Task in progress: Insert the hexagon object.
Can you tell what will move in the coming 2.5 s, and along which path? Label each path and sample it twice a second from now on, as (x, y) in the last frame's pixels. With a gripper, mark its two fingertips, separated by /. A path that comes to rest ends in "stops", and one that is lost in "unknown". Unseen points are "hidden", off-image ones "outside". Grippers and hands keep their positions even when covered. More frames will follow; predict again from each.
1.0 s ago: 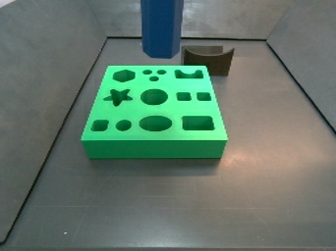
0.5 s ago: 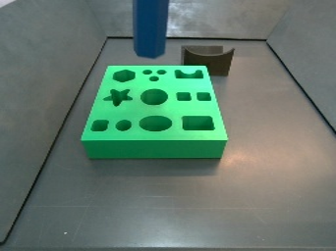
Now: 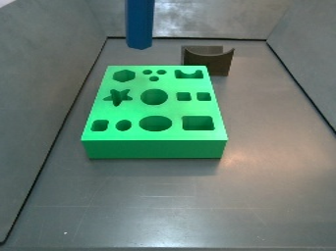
blue hexagonal peg: (140, 8) (123, 23) (118, 35) (124, 45) (127, 52) (123, 60)
gripper: outside outside (126, 20)/(110, 13) (133, 30)/(118, 23) (134, 36)/(120, 30) (130, 43)/(115, 38)

